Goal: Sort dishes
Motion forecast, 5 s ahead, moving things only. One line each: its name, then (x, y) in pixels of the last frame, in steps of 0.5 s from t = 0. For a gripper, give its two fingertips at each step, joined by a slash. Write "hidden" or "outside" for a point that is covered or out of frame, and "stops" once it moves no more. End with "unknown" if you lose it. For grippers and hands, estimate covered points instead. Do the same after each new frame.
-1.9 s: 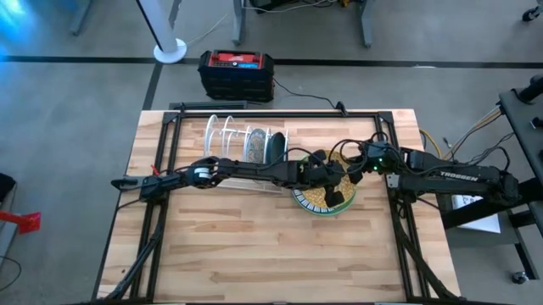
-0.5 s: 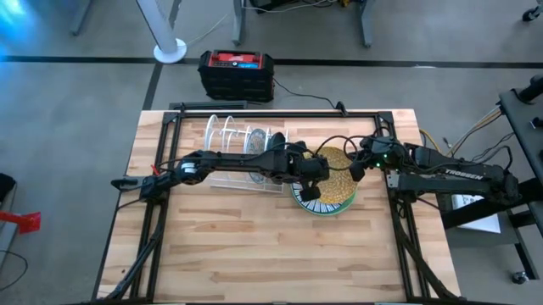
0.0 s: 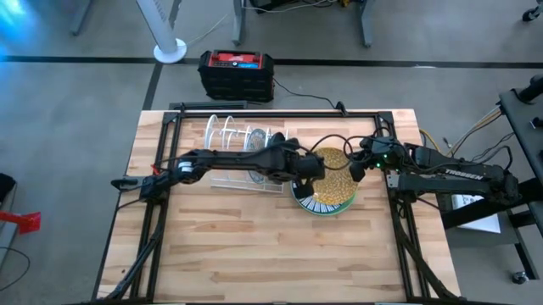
robot's left gripper: (303, 166)/(303, 166) (305, 160)/(305, 160) (320, 166)/(320, 166) (309, 159)/(309, 159) (312, 158)/(313, 159) (316, 158)/(316, 165) (314, 156)/(314, 163) (313, 150)/(314, 157) (315, 156)/(316, 163) (320, 164)/(321, 170) (323, 165)/(323, 169)

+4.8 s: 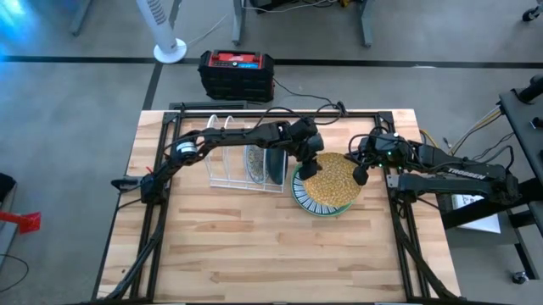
yellow patterned plate: (333, 180) (334, 179) (335, 176) (336, 172) (334, 173) (312, 139) (277, 116) (265, 105) (251, 105) (247, 114) (243, 122)
robot's left gripper: (322, 165)/(322, 171) (323, 168)/(323, 168) (326, 162)/(326, 162) (326, 159)/(326, 159) (320, 160)/(320, 160) (292, 133)/(292, 133) (260, 120)/(260, 120) (248, 109)/(248, 109) (233, 109)/(233, 109) (226, 121)/(226, 121) (228, 127)/(228, 127)
robot's right gripper: (345, 156)/(345, 156) (344, 156)/(344, 156) (346, 154)/(347, 153) (347, 148)/(351, 143) (362, 142)/(366, 134) (362, 144)/(366, 136) (354, 147)/(358, 139) (352, 148)/(356, 141) (350, 150)/(354, 143) stops

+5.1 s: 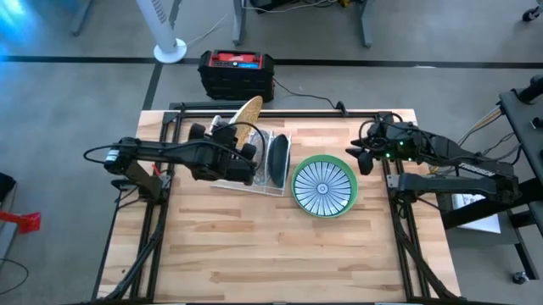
yellow patterned plate: (243, 124) (248, 129) (252, 135) (250, 140) (247, 147) (243, 152) (243, 156) stops
robot's left gripper: (230, 128)/(230, 129) (238, 135)/(238, 135) (243, 140)/(243, 140) (241, 147)/(241, 147) (237, 155)/(238, 155) (234, 160)/(234, 160) (234, 164)/(234, 164) (233, 165)/(235, 165) (230, 167)/(233, 167) (228, 169)/(233, 170) (229, 170)/(238, 172)
robot's right gripper: (346, 151)/(350, 144) (343, 152)/(348, 145) (342, 151)/(347, 144) (342, 152)/(346, 145) (340, 152)/(345, 146) (337, 154)/(342, 148) (327, 157)/(331, 151) (315, 157)/(319, 152) stops

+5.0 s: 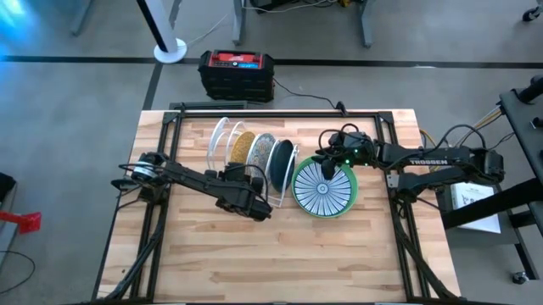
dark teal plate: (282, 165) (282, 165) (282, 165) (282, 165) (282, 165) (282, 162) (281, 158) stops
robot's left gripper: (229, 170)/(238, 172) (226, 176)/(235, 177) (222, 186)/(230, 188) (233, 186)/(242, 190) (250, 174)/(259, 180) (248, 173)/(258, 178) (249, 171)/(258, 177) (248, 171)/(257, 176) (248, 169)/(257, 175) (254, 172)/(263, 178) (257, 172)/(265, 179)
robot's right gripper: (311, 158)/(314, 153) (311, 158)/(314, 154) (311, 159)/(314, 154) (300, 157)/(301, 156) (294, 150)/(294, 150) (296, 141)/(296, 141) (293, 133)/(293, 133) (293, 126)/(293, 126) (312, 133)/(312, 133) (336, 150)/(336, 150) (338, 165)/(340, 162)

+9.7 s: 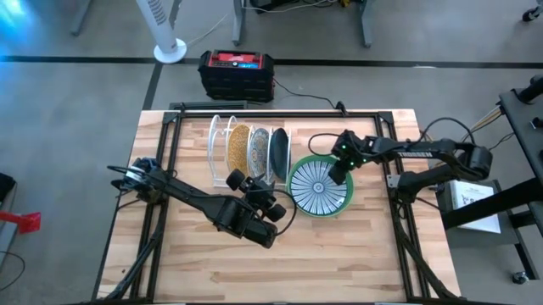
robot's left gripper: (266, 174)/(274, 181) (267, 174)/(275, 181) (282, 204)/(286, 213) (311, 195)/(311, 195) (309, 192)/(309, 192) (314, 192)/(314, 192) (316, 192)/(316, 192) (318, 194)/(318, 194) (320, 193)/(320, 193) (325, 193)/(325, 193) (331, 190)/(331, 190)

